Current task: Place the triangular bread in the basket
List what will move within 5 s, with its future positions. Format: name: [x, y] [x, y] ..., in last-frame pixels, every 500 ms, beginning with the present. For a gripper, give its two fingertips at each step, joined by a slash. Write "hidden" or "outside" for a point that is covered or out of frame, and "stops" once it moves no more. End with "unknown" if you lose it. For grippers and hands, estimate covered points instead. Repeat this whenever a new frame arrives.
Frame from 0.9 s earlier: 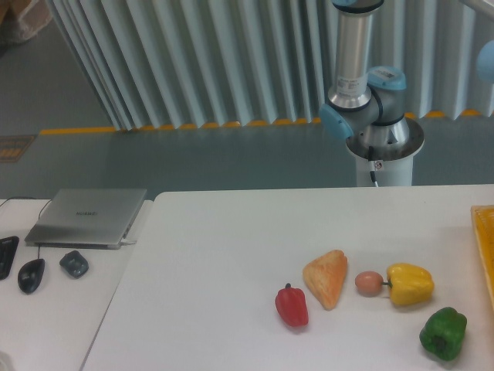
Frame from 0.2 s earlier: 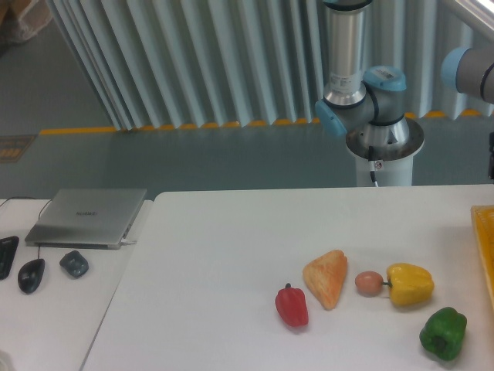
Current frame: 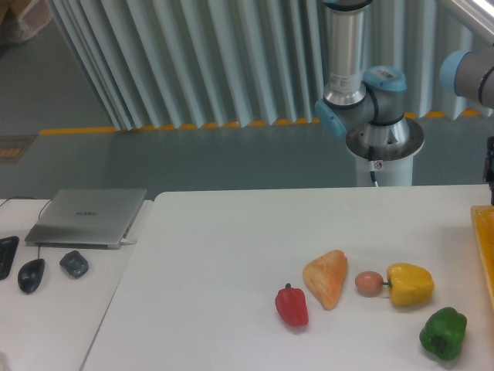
triangular bread: [326, 277] [326, 277] [326, 277] [326, 277] [326, 277] [326, 277] [326, 277] [332, 279] [351, 269] [396, 246] hidden
gripper: outside outside/[473, 216] [472, 252]/[434, 228] [420, 266]/[378, 247] [375, 277]/[342, 257] [340, 290]/[314, 266] [341, 294]/[315, 269] [337, 291]/[328, 282] [351, 275]/[343, 269] [407, 247]/[398, 240] [473, 253]/[463, 245]

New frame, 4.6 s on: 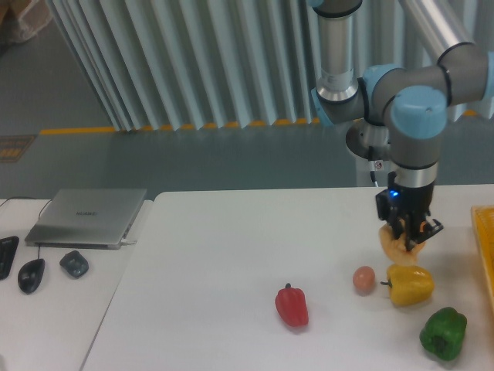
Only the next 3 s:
gripper: [410, 244]/[401, 238] [485, 256]/[474, 249] outside outside outside outside [491, 303]/[454, 276]

